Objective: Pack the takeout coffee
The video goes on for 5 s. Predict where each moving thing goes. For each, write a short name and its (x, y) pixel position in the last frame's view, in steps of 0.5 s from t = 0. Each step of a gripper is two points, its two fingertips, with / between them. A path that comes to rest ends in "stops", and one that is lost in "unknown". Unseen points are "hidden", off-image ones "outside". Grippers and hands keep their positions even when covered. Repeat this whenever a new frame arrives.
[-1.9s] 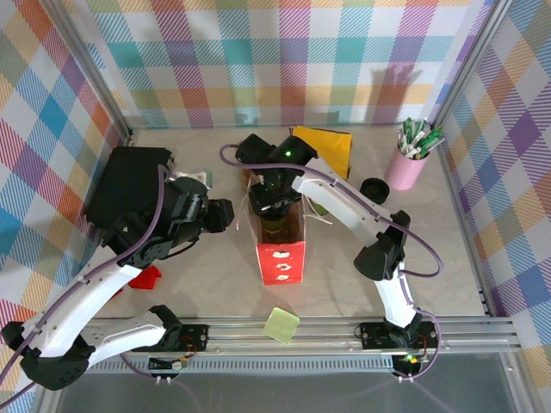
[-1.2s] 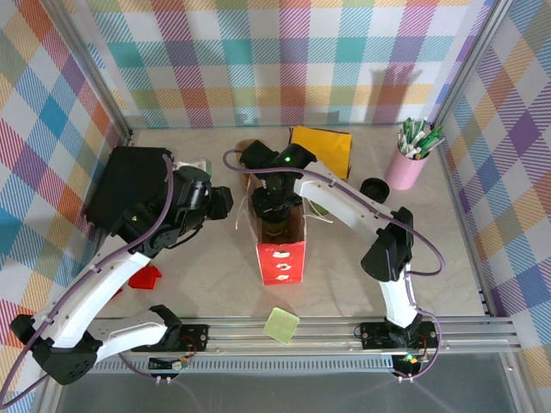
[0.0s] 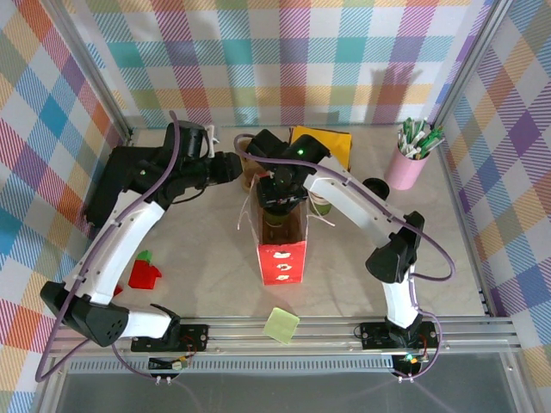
green coffee cup with black lid: (276, 210) (276, 214) (276, 218) (277, 220) stops
robot's left gripper: (228, 167)/(238, 165) (238, 172)/(247, 170) (240, 174)/(249, 173) (238, 175)/(247, 174) (238, 185)/(246, 183) (239, 186)/(247, 184) (239, 185)/(247, 184) (241, 188)/(249, 186) stops
robot's right gripper: (269, 200)/(290, 196) (267, 204)/(288, 201) (267, 209)/(288, 205) (267, 208)/(287, 205) (269, 213)/(289, 211) (270, 213)/(289, 211) (270, 214)/(289, 212) (270, 215)/(289, 213) (270, 215)/(289, 214) (269, 215)/(289, 213) (266, 213)/(291, 210)

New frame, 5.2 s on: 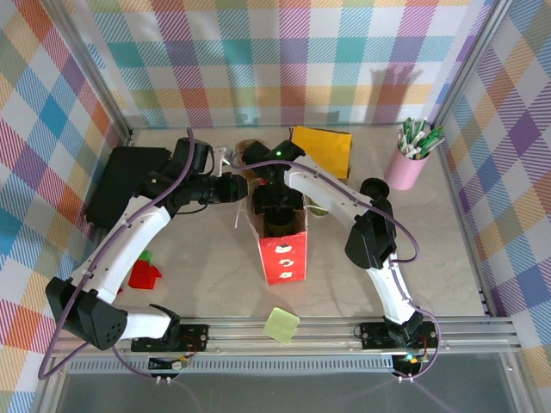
robot's left gripper: (240, 191)/(248, 190) (242, 193)/(250, 192) (243, 193)/(250, 193) (244, 194)/(250, 194) (245, 195)/(253, 195) (242, 191)/(255, 191) (238, 189)/(255, 189) (252, 195)/(269, 195) (257, 197)/(263, 198) (254, 199)/(254, 199) (246, 204)/(246, 204)
robot's right gripper: (265, 212)/(292, 209) (263, 206)/(289, 204) (264, 205)/(287, 203) (264, 199)/(282, 198) (263, 187)/(284, 187) (272, 163)/(298, 164) (310, 154)/(338, 161) (332, 161)/(358, 172) (328, 161)/(353, 173) (324, 160)/(348, 171) (319, 157)/(342, 168)

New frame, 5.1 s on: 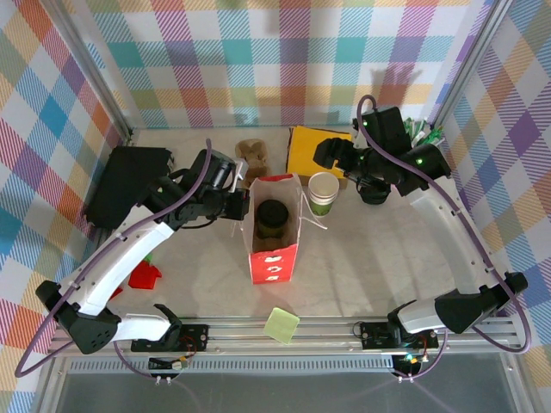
white wrapped straw: hidden hidden hidden hidden hidden (412, 153) (412, 153) (412, 153) (412, 153) (412, 148) (400, 130)
robot's left gripper: (246, 204)/(246, 204) (243, 199)/(245, 199) (232, 175)/(246, 176) (210, 165)/(228, 165) (188, 179)/(210, 178) (189, 188)/(211, 188) (200, 185)/(222, 187) (206, 185)/(228, 187) (209, 184)/(231, 187) (210, 185)/(232, 187) (203, 185)/(226, 187)
robot's right gripper: (319, 157)/(342, 168) (321, 156)/(346, 167) (341, 151)/(366, 162) (357, 153)/(386, 162) (396, 145)/(425, 154) (413, 131)/(436, 141) (415, 135)/(432, 143) (419, 127)/(432, 133) (416, 131)/(424, 134) (425, 126)/(426, 126) (434, 104)/(435, 104)

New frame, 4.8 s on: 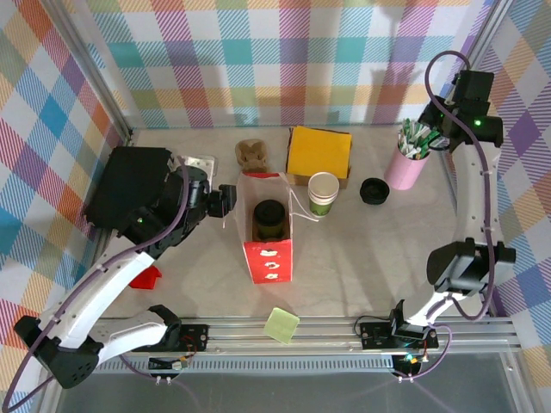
white wrapped straw: (412, 139) (381, 117) (310, 153) (279, 198) (269, 221) (274, 224) (278, 226) stops
robot's left gripper: (207, 185)/(229, 188) (198, 186)/(221, 188) (194, 188)/(217, 190) (190, 190)/(213, 192) (190, 192)/(213, 194) (191, 194)/(214, 196) (191, 194)/(214, 196) (189, 195)/(212, 197) (189, 197)/(212, 199) (186, 201)/(210, 202) (186, 202)/(210, 203)
robot's right gripper: (435, 113)/(435, 113) (414, 87)/(415, 87) (335, 109)/(335, 109) (284, 153)/(284, 153) (256, 197)/(256, 197) (242, 215)/(248, 210) (242, 201)/(256, 187) (283, 127)/(308, 119) (322, 124)/(347, 125) (317, 138)/(342, 139) (313, 148)/(337, 150)

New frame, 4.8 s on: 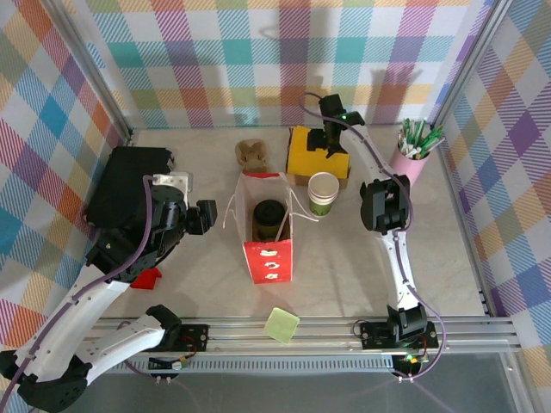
yellow napkin: (319, 152) (319, 152) (319, 152) (318, 151) (317, 126) (310, 100) (295, 111) (274, 162) (259, 206) (268, 213) (268, 216)
robot's left gripper: (186, 202)/(209, 203) (187, 203)/(210, 203) (186, 203)/(209, 203) (184, 205)/(207, 205) (182, 206)/(206, 205) (186, 199)/(209, 198) (208, 193)/(227, 193) (222, 206)/(236, 205) (224, 209)/(237, 208) (222, 210)/(235, 210) (219, 209)/(232, 209)
robot's right gripper: (314, 146)/(338, 148) (313, 152)/(336, 153) (314, 160)/(333, 161) (319, 159)/(326, 159) (324, 127)/(325, 127) (323, 95)/(324, 96) (269, 131)/(269, 132) (254, 193)/(255, 194) (268, 210)/(268, 211) (276, 222)/(277, 222) (266, 211)/(278, 211)

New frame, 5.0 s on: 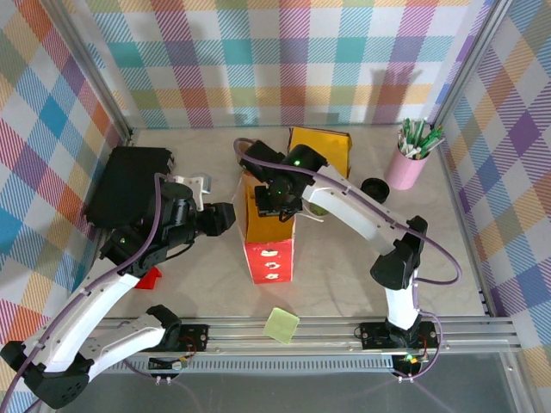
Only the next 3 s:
robot's left gripper: (219, 209)/(232, 209) (214, 207)/(228, 207) (190, 185)/(212, 184) (149, 183)/(188, 177) (145, 224)/(177, 215) (165, 215)/(195, 210) (170, 204)/(199, 199)
robot's right gripper: (266, 212)/(278, 211) (261, 193)/(275, 191) (297, 161)/(325, 154) (380, 179)/(417, 185) (370, 220)/(401, 221) (361, 203)/(390, 201) (362, 199)/(390, 198)

